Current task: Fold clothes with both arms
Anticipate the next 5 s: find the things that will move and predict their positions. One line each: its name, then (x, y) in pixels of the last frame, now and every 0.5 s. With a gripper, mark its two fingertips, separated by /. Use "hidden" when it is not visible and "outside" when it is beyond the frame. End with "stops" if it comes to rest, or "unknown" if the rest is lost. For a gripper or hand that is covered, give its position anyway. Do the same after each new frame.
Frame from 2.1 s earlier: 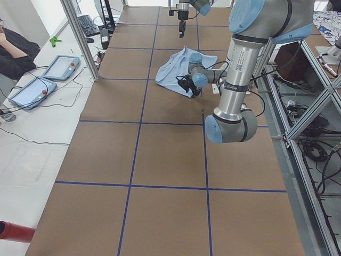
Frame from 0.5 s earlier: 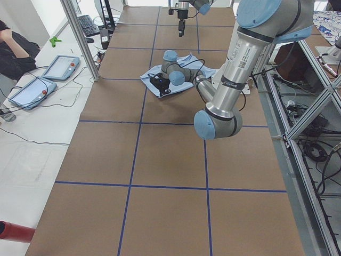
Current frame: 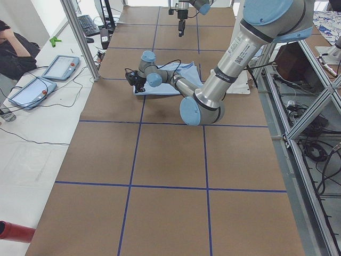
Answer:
light blue shirt: (168, 79) (163, 80) (158, 81) stops
robot's left gripper: (137, 93)/(137, 93) (125, 87)/(125, 87) (122, 89)/(122, 88) (121, 90)/(121, 90) (123, 89)/(120, 82) (133, 88)/(129, 77) (142, 86)/(139, 75) (144, 88)/(141, 77) stops
robot's right gripper: (180, 37)/(182, 36) (180, 38)/(182, 36) (180, 38)/(182, 37) (180, 39)/(182, 37) (180, 41)/(182, 39) (180, 47)/(181, 44) (182, 62)/(181, 56) (186, 70)/(182, 63) (187, 72)/(183, 66) (186, 72)/(184, 68) (186, 72)/(184, 69)

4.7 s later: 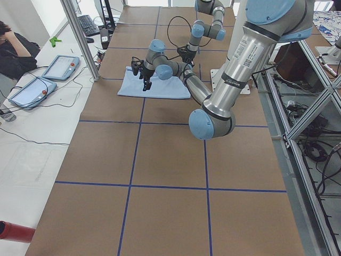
robot's right gripper: (186, 72)/(184, 68) (187, 72)/(184, 69) (188, 72)/(186, 70) (188, 72)/(186, 70) (186, 71)/(186, 71) (185, 68)/(185, 68) (189, 63)/(189, 62) (188, 63)/(187, 59) (174, 65)/(174, 58) (167, 68)/(166, 62) (165, 71)/(164, 66)

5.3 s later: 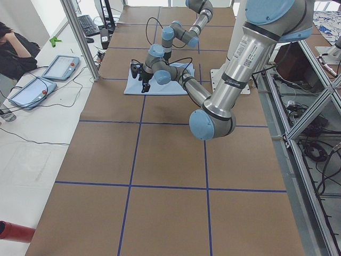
robot's left gripper: (142, 92)/(140, 81) (142, 92)/(140, 80) (143, 91)/(140, 80) (143, 91)/(140, 79) (143, 87)/(141, 76) (143, 81)/(142, 69) stops
robot's right gripper: (165, 71)/(164, 66) (164, 69)/(163, 65) (163, 65)/(162, 61) (160, 61)/(159, 59) (155, 63)/(154, 60) (153, 67)/(152, 63) (152, 68)/(151, 65) (151, 69)/(150, 67) (148, 66)/(148, 66) (147, 63)/(147, 63) (145, 62)/(143, 57)

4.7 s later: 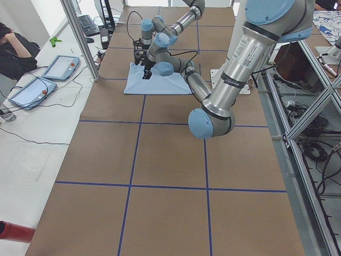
robot's left gripper: (143, 79)/(142, 66) (143, 79)/(142, 67) (144, 80)/(142, 68) (163, 80)/(158, 69) (185, 87)/(177, 78) (194, 93)/(187, 85) (197, 94)/(190, 87) (197, 95)/(190, 88) (195, 94)/(191, 90) (193, 92)/(192, 91) (195, 89)/(195, 89)
robot's right gripper: (147, 63)/(147, 62) (144, 61)/(142, 55) (141, 62)/(139, 55) (152, 59)/(151, 54) (163, 55)/(163, 51) (164, 56)/(164, 51) (164, 56)/(165, 52) (164, 56)/(165, 52) (164, 56)/(165, 52) (164, 56)/(165, 52) (168, 59)/(170, 55)

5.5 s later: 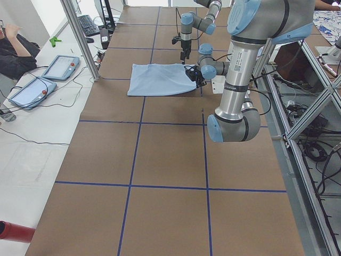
light blue shirt: (163, 80) (163, 80) (163, 80) (164, 80) (164, 80) (164, 80) (165, 80) (165, 80) (165, 80) (168, 80) (171, 80)
robot's right gripper: (183, 65)/(187, 60) (193, 69)/(196, 62) (191, 72)/(195, 66) (191, 73)/(195, 66) (192, 73)/(196, 66) (193, 73)/(197, 67) (194, 73)/(197, 69) (196, 71)/(196, 71) (196, 71)/(196, 71) (195, 71)/(195, 70) (198, 68)/(198, 68)

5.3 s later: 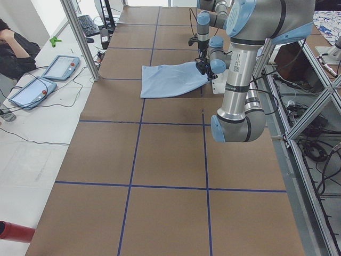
light blue shirt: (173, 80) (172, 81) (172, 82) (171, 83) (168, 82) (165, 82) stops
robot's left gripper: (209, 80)/(208, 80) (215, 78)/(215, 78) (203, 78)/(203, 77) (187, 80)/(186, 80) (167, 84)/(167, 84) (144, 94)/(141, 89) (143, 96)/(139, 86) (141, 99)/(138, 88) (125, 122)/(127, 109) (119, 159)/(127, 145) (129, 185)/(139, 168)
robot's right gripper: (203, 65)/(203, 65) (206, 63)/(206, 62) (193, 62)/(193, 62) (180, 62)/(180, 62) (163, 65)/(163, 65) (144, 68)/(148, 66) (141, 66)/(147, 61) (144, 60)/(148, 53) (145, 36)/(146, 30) (156, 15)/(155, 10) (165, 7)/(164, 3)

